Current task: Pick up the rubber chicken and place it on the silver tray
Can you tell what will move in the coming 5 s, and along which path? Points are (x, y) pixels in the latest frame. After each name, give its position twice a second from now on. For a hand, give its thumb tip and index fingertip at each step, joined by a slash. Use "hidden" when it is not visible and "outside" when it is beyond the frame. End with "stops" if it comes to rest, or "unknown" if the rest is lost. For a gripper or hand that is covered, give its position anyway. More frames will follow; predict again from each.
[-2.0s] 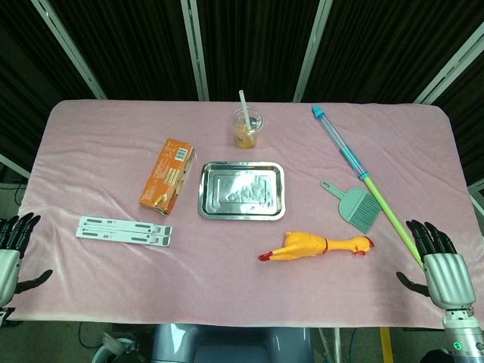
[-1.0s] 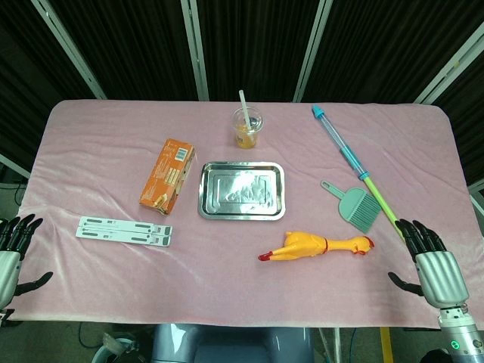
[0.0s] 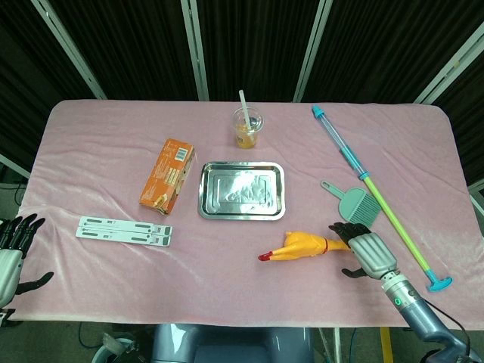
yellow rubber chicken: (315, 246) (315, 246) (314, 246) (310, 249) (299, 253) (286, 250) (275, 241) (270, 243) (266, 247) stops
left robot hand: (53, 273)/(45, 219) (51, 274)/(43, 220) (51, 275)/(42, 222) (59, 272)/(53, 220) (84, 262)/(84, 214) (136, 264)/(150, 216) (185, 259)/(205, 216) (216, 260)/(234, 216) (233, 263)/(251, 221) (246, 263)/(261, 227) (248, 257)/(256, 230)
right robot hand: (342, 270)/(329, 226) (334, 257)/(327, 233) (331, 254)/(326, 236) (325, 256)/(323, 243) (315, 262)/(314, 248) (304, 259)/(304, 245) (293, 251)/(293, 237) (289, 253)/(289, 239) (284, 256)/(284, 242) stops

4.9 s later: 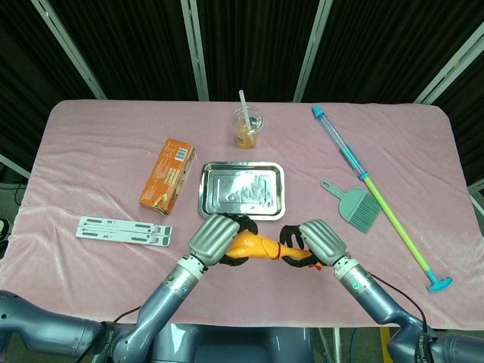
yellow rubber chicken: (263, 248) (261, 246) (258, 245) (262, 245) (262, 244) (258, 247) (257, 250) (258, 250) (259, 249) (262, 247) (264, 236)
left robot hand: (248, 257)/(256, 232) (246, 255)/(255, 222) (242, 252)/(253, 215) (239, 258)/(249, 214) (235, 257)/(246, 213) (236, 259)/(246, 217) (242, 258)/(246, 234) (243, 256)/(248, 230) (241, 255)/(249, 217) (236, 255)/(245, 206) (212, 253)/(219, 200)
right robot hand: (282, 257)/(282, 244) (281, 256)/(281, 243) (279, 256)/(279, 243) (284, 254)/(284, 242) (284, 254)/(284, 242) (280, 257)/(280, 245) (279, 261)/(279, 248) (279, 262)/(279, 250) (280, 261)/(281, 249) (282, 259)/(283, 247) (285, 246)/(286, 235)

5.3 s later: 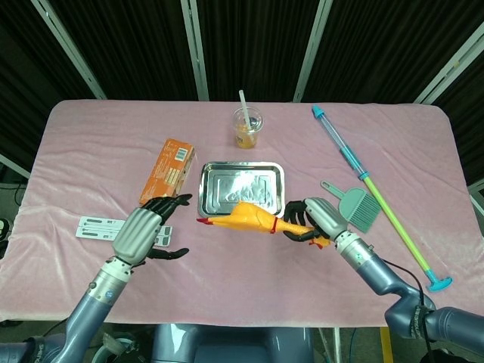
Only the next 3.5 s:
yellow rubber chicken: (262, 222) (254, 192) (256, 181) (258, 183) (253, 186) (251, 190) (252, 193) (253, 194)
left robot hand: (188, 250)/(192, 196) (150, 254)/(147, 202) (142, 250)/(136, 198) (140, 249)/(133, 196) (138, 249)/(129, 195) (136, 248)/(125, 194) (131, 245)/(120, 191) (110, 244)/(98, 192)
right robot hand: (284, 231)/(286, 221) (275, 202)/(278, 192) (274, 191)/(278, 182) (274, 193)/(278, 184) (270, 196)/(273, 186) (267, 201)/(269, 168) (272, 198)/(272, 153) (309, 188)/(310, 150)

